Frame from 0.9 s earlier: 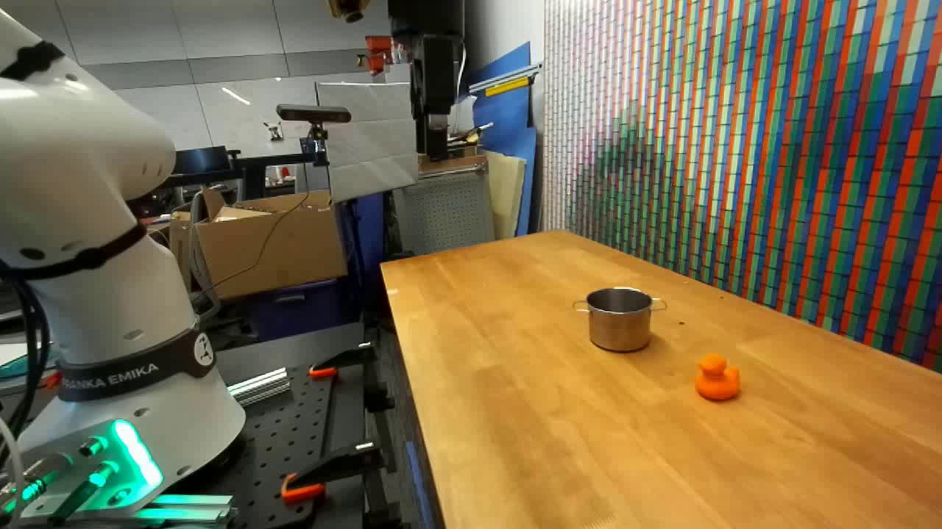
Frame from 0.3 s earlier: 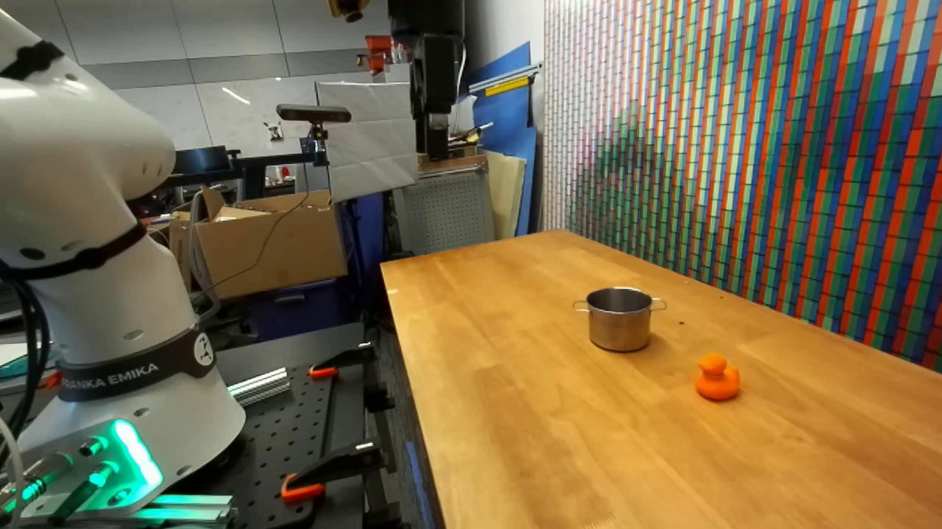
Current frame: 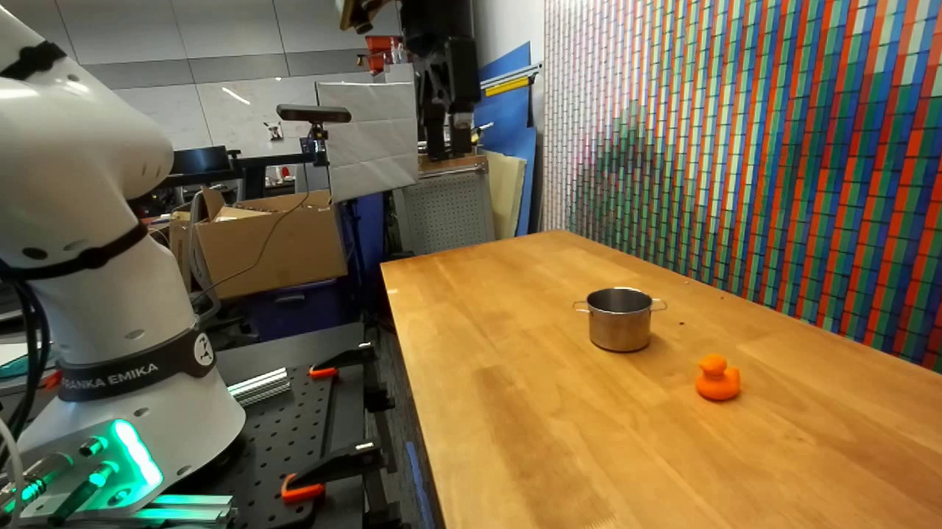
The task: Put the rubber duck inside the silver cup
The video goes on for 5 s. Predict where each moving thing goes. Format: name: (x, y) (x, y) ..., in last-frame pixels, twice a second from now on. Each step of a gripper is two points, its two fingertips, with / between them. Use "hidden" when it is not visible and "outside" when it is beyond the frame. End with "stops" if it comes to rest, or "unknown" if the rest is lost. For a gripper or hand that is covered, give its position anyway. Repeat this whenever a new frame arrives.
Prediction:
orange rubber duck: (717, 378) (717, 378) (717, 378) (717, 378) (714, 376) (706, 356) (700, 308) (661, 275) (621, 301) (610, 322) (611, 323)
gripper: (464, 153)/(440, 159) (582, 225)/(538, 223) (685, 307)/(627, 290) (739, 355)/(674, 332) (733, 397)/(681, 371) (712, 396)/(686, 382) (722, 346)/(695, 336) (658, 285)/(637, 276) (621, 313)/(602, 304) (637, 304)/(600, 287) (673, 208)/(623, 201)

